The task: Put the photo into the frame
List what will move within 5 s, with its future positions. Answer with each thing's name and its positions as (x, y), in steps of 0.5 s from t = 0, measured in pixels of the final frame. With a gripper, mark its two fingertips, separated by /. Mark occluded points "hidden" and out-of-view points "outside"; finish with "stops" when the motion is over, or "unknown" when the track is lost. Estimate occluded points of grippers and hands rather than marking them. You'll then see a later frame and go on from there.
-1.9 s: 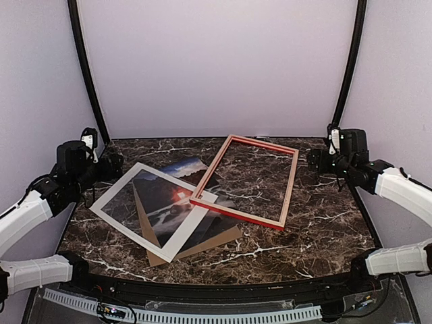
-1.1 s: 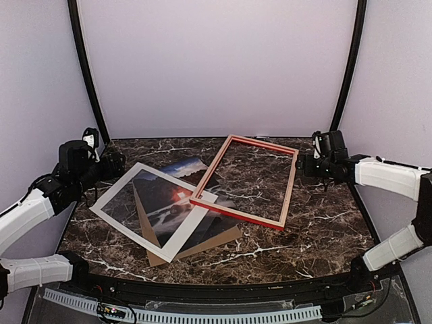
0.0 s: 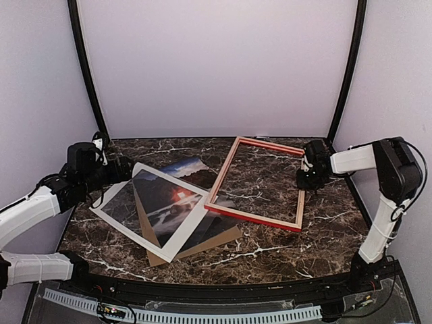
red and light wood picture frame: (262, 180) (275, 189) (286, 192) stops
clear plastic sheet: (157, 206) (157, 206) (157, 206) (157, 206) (157, 206) (157, 206) (161, 206) (166, 207) stops
white mat border: (154, 207) (154, 207) (154, 207) (154, 207) (154, 207) (155, 207) (158, 207) (163, 207) stops
robot's left gripper: (110, 167)/(134, 162) (113, 170)/(137, 166) (111, 173)/(136, 168) (110, 192)/(134, 186) (110, 217)/(134, 208) (111, 228)/(132, 217) (116, 224)/(133, 213) (119, 220)/(136, 209) (119, 220)/(138, 209) (120, 223)/(138, 212) (126, 221)/(142, 210)
robot's right gripper: (299, 184)/(306, 185) (314, 187)/(318, 187) (326, 189)/(330, 189) (290, 174)/(309, 169) (219, 192)/(235, 184) (205, 198)/(217, 192) (209, 201)/(217, 198) (219, 209)/(224, 209) (223, 211)/(233, 210) (225, 214)/(233, 213) (226, 215)/(232, 215)

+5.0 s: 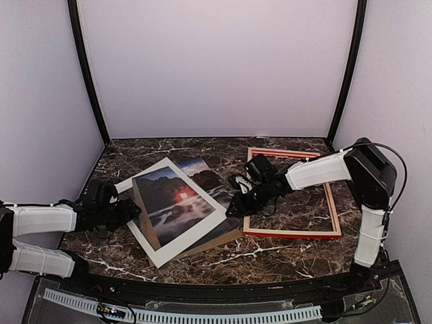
clear plastic sheet: (169, 206) (171, 205) (173, 205) (175, 205) (178, 205) (184, 197) (198, 190) (200, 183) (203, 180) (200, 171) (198, 173)
robot's left gripper: (126, 221)/(142, 210) (126, 221)/(141, 210) (127, 221)/(142, 210) (128, 221)/(143, 210) (129, 221)/(144, 211) (130, 210)/(146, 201) (140, 205)/(154, 198) (155, 201)/(166, 194) (166, 192)/(173, 186) (161, 180)/(165, 176) (160, 177)/(162, 175)
robot's right gripper: (226, 215)/(232, 215) (227, 214)/(231, 215) (227, 219)/(231, 220) (220, 218)/(224, 220) (211, 218)/(213, 218) (214, 198)/(215, 198) (226, 187)/(226, 187) (230, 178)/(230, 178) (234, 176)/(234, 176) (243, 177)/(243, 177) (243, 187)/(243, 187)

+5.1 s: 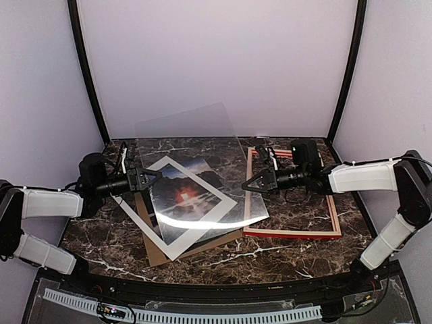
red and light wood picture frame: (288, 192) (288, 192) (288, 192) (288, 192) (284, 192) (263, 195) (260, 196) (272, 192) (269, 194) (266, 197) (265, 197)
clear plastic sheet: (198, 173) (196, 172) (174, 179) (162, 159) (156, 151) (153, 147) (151, 147) (152, 147) (156, 147) (159, 148) (170, 148)
white mat border: (172, 203) (172, 203) (172, 203) (172, 203) (172, 203) (160, 204) (155, 205) stops
robot's left gripper: (160, 176)/(162, 175) (159, 172)/(159, 172) (147, 159)/(147, 159) (136, 150)/(136, 150) (131, 144)/(131, 144) (129, 141)/(129, 141) (128, 140)/(129, 140) (129, 140)/(130, 140) (131, 139)/(131, 139) (134, 139)/(134, 139) (141, 137)/(141, 137)
robot's right gripper: (243, 188)/(243, 188) (242, 187)/(244, 190) (251, 195)/(266, 196) (244, 210)/(256, 208) (241, 218)/(247, 217) (228, 234)/(234, 231) (224, 231)/(229, 230) (239, 224)/(244, 224) (229, 229)/(234, 229) (225, 228)/(242, 228) (282, 186)/(300, 189)

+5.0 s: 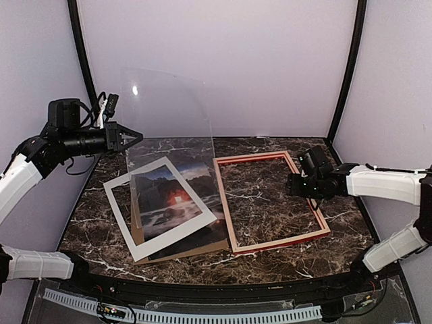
clear plastic sheet: (171, 148) (181, 148) (191, 148) (204, 154) (221, 160) (251, 169) (272, 191) (270, 198) stops
robot's left gripper: (142, 138)/(142, 137) (153, 139)/(153, 139) (162, 139)/(162, 138) (179, 146)/(179, 146) (193, 149)/(193, 149) (227, 152)/(227, 152) (253, 174)/(254, 173) (240, 187)/(240, 187) stops
robot's right gripper: (286, 186)/(304, 189) (306, 197)/(322, 199) (309, 202)/(315, 203) (311, 214)/(315, 214) (303, 215)/(314, 217) (319, 185)/(334, 190) (340, 167)/(355, 174) (330, 180)/(344, 187) (319, 185)/(333, 191) (312, 189)/(327, 194) (308, 192)/(322, 197)

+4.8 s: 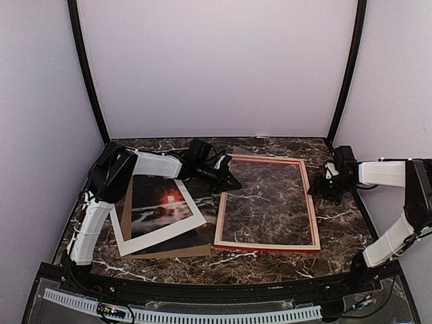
robot's left gripper: (241, 188)/(241, 188) (242, 186)/(242, 185) (243, 184)/(243, 184) (242, 186)/(242, 186) (240, 187)/(244, 185) (239, 188)/(245, 182) (237, 189)/(246, 182) (236, 189)/(247, 182) (234, 188)/(247, 182) (228, 185)/(243, 180) (218, 181)/(236, 179)
robot's right gripper: (308, 192)/(322, 196) (307, 191)/(321, 195) (306, 186)/(321, 191) (306, 187)/(321, 192) (306, 185)/(320, 190) (288, 177)/(303, 181) (262, 182)/(276, 184) (258, 186)/(272, 189) (259, 189)/(272, 191) (259, 190)/(273, 192) (264, 190)/(278, 191)

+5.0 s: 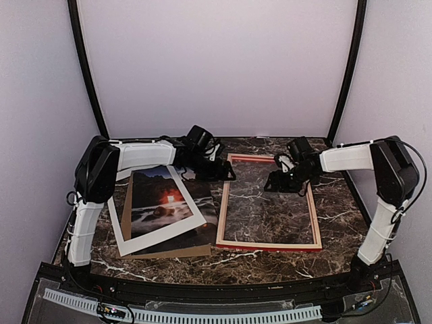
white mat border: (150, 202) (150, 202) (150, 202) (150, 202) (150, 202) (150, 202) (150, 202) (150, 202) (151, 202) (152, 197) (153, 194)
robot's left gripper: (218, 181)/(235, 179) (218, 191)/(235, 190) (221, 197)/(238, 198) (219, 204)/(237, 207) (173, 182)/(198, 188) (117, 196)/(140, 189) (104, 209)/(123, 195) (106, 215)/(124, 200) (112, 212)/(126, 198) (117, 210)/(129, 196) (121, 204)/(130, 191)
robot's right gripper: (265, 189)/(280, 190) (301, 185)/(316, 188) (305, 193)/(312, 194) (305, 182)/(318, 183) (254, 169)/(270, 168) (191, 194)/(205, 191) (184, 198)/(197, 197) (183, 198)/(195, 197) stops

